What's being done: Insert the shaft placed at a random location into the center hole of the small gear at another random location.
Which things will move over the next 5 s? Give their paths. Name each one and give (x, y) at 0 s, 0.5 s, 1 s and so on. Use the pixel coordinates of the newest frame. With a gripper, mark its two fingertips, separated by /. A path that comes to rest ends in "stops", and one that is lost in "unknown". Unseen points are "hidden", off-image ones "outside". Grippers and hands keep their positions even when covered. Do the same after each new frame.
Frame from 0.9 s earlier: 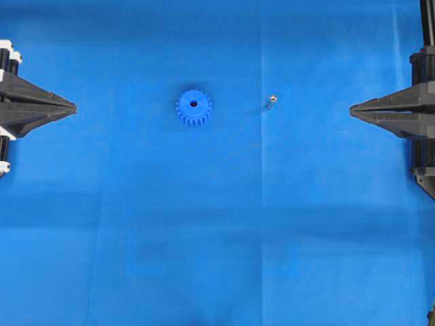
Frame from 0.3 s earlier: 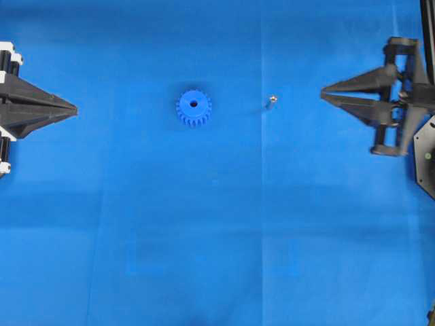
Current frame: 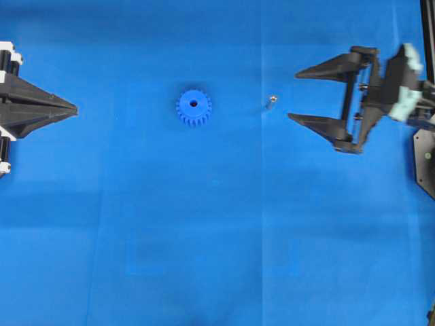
small metal shaft: (272, 101) (272, 101) (272, 101) (273, 100) (273, 95) (251, 92) (211, 92) (192, 94) (193, 96) (194, 100) (194, 102)
robot's right gripper: (291, 114)/(300, 74) (264, 112)/(277, 82) (266, 104)/(273, 88) (270, 99)/(271, 96) (272, 91)/(273, 88) (251, 88)/(252, 84) (195, 89)/(196, 86) (184, 89)/(185, 86) (185, 95)/(186, 91) (186, 98)/(188, 94) (188, 101)/(189, 98)

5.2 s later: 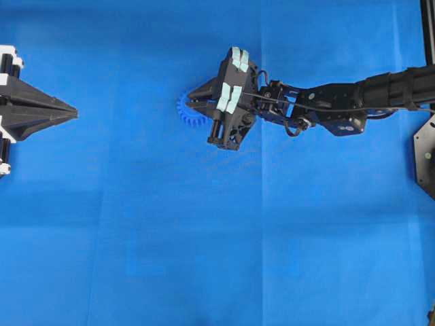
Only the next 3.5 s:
robot's right gripper: (188, 101)/(189, 97) (188, 101)/(189, 97) (182, 115)/(195, 82) (179, 108)/(191, 74) (181, 104)/(193, 68) (204, 110)/(216, 74) (232, 114)/(243, 78) (234, 114)/(245, 78)

